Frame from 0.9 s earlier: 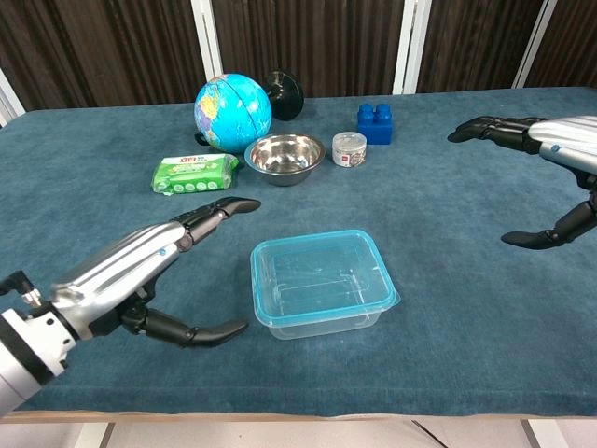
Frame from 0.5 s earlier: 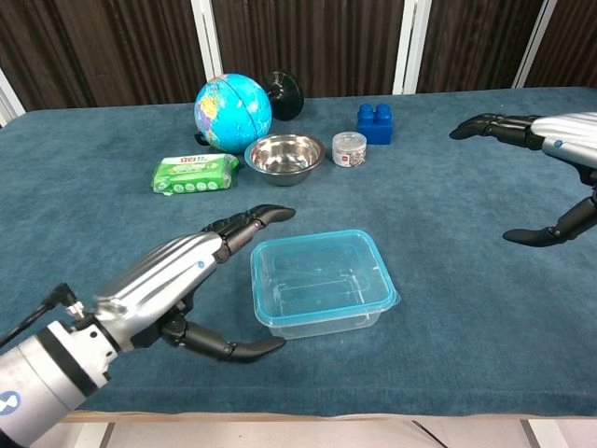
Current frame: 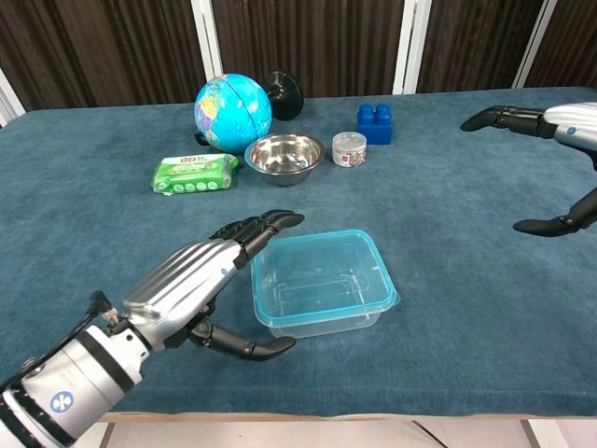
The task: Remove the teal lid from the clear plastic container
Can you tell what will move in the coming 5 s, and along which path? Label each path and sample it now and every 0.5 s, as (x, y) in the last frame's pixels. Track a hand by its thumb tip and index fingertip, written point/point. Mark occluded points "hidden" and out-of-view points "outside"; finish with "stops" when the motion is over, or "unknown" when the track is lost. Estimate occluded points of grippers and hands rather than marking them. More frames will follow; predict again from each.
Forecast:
teal plastic lid: (322, 276) (322, 276) (325, 278) (324, 281) (321, 286) (319, 288) stops
clear plastic container: (322, 287) (322, 287) (325, 289) (324, 291) (321, 296) (319, 298) stops
left robot hand: (295, 341)/(303, 218) (292, 338)/(303, 219) (297, 341)/(306, 221) (297, 343)/(305, 222) (293, 348)/(302, 227) (290, 352)/(301, 230) stops
right robot hand: (514, 226)/(462, 128) (520, 229)/(467, 133) (479, 262)/(425, 179) (429, 310)/(382, 248) (404, 331)/(370, 287) (400, 328)/(380, 296) (393, 326)/(379, 299) (386, 322)/(378, 297) (380, 321)/(376, 297) stops

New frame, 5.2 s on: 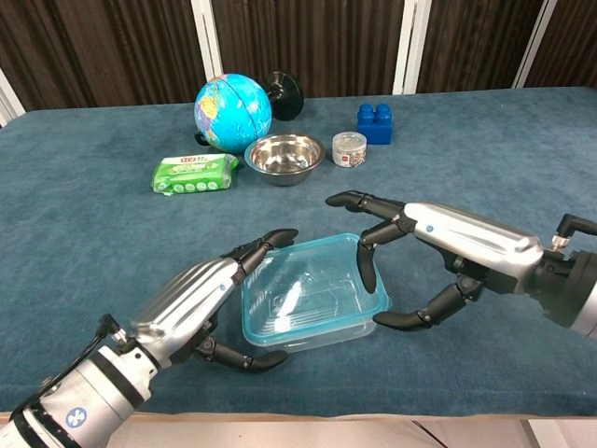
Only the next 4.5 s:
teal plastic lid: (313, 287) (310, 288) (304, 288) (304, 290) (313, 293) (318, 282) (354, 239) (406, 184) (454, 250) (519, 292)
clear plastic container: (314, 298) (312, 299) (306, 299) (308, 306) (316, 319) (321, 314) (321, 309) (312, 307) stops
left robot hand: (286, 355)/(298, 232) (285, 356)/(296, 235) (279, 359)/(290, 238) (277, 366)/(291, 245) (281, 377)/(298, 254) (276, 359)/(294, 236) (238, 309)/(250, 195) (175, 245)/(178, 146) (151, 242)/(156, 141) (99, 247)/(112, 145)
right robot hand: (373, 318)/(371, 292) (368, 311)/(367, 285) (358, 303)/(359, 276) (360, 295)/(357, 269) (375, 298)/(358, 273) (374, 301)/(375, 280) (398, 262)/(419, 248) (436, 200)/(470, 195) (482, 287)/(489, 258) (581, 335)/(519, 277)

